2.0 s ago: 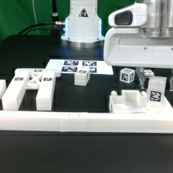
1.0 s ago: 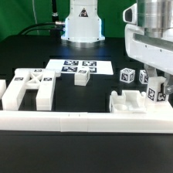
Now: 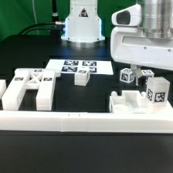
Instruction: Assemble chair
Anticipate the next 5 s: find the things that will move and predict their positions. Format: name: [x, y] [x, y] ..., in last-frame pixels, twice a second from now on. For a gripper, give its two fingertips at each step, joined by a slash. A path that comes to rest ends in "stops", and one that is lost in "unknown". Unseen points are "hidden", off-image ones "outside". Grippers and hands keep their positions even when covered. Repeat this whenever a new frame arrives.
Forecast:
gripper: [144, 86]/outside [143, 87]/outside [141, 89]/outside [148, 89]/[165, 88] [149, 88]/[165, 89] [152, 87]/[165, 90] [153, 86]/[166, 91] [147, 85]/outside [145, 84]/outside [140, 88]/outside [140, 90]/[169, 85]

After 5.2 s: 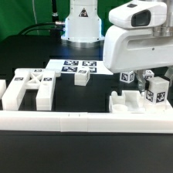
white chair leg: [157, 95] [157, 95] [152, 95] [146, 95] stops
white chair seat: [136, 105] [136, 105] [132, 104] [127, 103] stops
gripper: [145, 89]/[164, 86] [148, 88]/[162, 87] [146, 87]/[161, 88] [138, 86]/[152, 89] [128, 81]/[162, 87] [124, 65]/[159, 69] [114, 64]/[147, 65] [88, 62]/[118, 63] [69, 70]/[97, 71] [66, 74]/[93, 74] [65, 74]/[90, 73]

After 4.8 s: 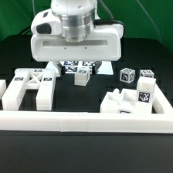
white chair leg: [82, 77] hidden hidden hidden hidden hidden hidden [89, 68] [92, 70] [95, 75] [94, 77]
gripper: [66, 74]/[92, 74] [67, 73]/[92, 72] [69, 71]/[92, 74] [71, 77]/[94, 80] [78, 79]/[90, 80] [81, 70]/[92, 71] [83, 64]/[94, 64] [84, 65]/[96, 65] [85, 68]/[99, 68] [89, 66]/[103, 67] [87, 63]/[102, 63]

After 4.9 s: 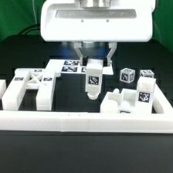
white chair leg: [94, 78] [93, 73] [117, 74] [113, 79] [112, 82] [112, 84] [112, 85] [113, 86] [112, 87] [112, 89] [112, 89]
gripper: [88, 66]/[103, 67] [86, 58]/[102, 59] [109, 59]/[125, 59] [106, 62]/[122, 62] [105, 67]/[120, 67] [106, 65]/[121, 65] [108, 66]/[124, 66] [107, 70]/[122, 70] [108, 74]/[123, 74] [100, 74]/[133, 75] [100, 74]/[134, 75]

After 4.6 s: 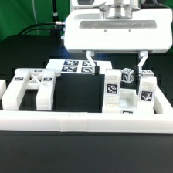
white chair leg: [147, 94] [147, 94] [147, 94] [147, 94] [147, 94] [147, 94] [150, 94] [155, 95] [157, 95] stops
white chair leg: [112, 89] [112, 89] [112, 89] [112, 89] [112, 89] [110, 89] [113, 90] [118, 90] [121, 90] stops
white chair seat: [128, 103] [128, 103] [128, 103] [128, 103] [128, 103] [127, 103] [130, 104] [134, 104] [136, 104] stops
gripper: [100, 75]/[133, 75] [100, 74]/[134, 75] [100, 76]/[134, 76] [95, 71]/[129, 71] [97, 74]/[131, 72] [102, 77]/[117, 77] [105, 76]/[119, 78] [113, 76]/[124, 80] [117, 76]/[125, 80] [119, 76]/[126, 81] [111, 74]/[135, 83]

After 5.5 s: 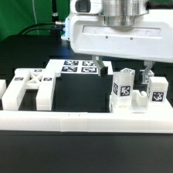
gripper: [107, 76]/[139, 81] [106, 78]/[140, 80] [105, 81]/[138, 79] [114, 80]/[130, 79] [116, 79]/[130, 81] [118, 79]/[130, 82] [122, 79]/[130, 83] [116, 78]/[135, 84] [109, 79]/[141, 84] [102, 82]/[136, 82] [103, 83]/[136, 81]

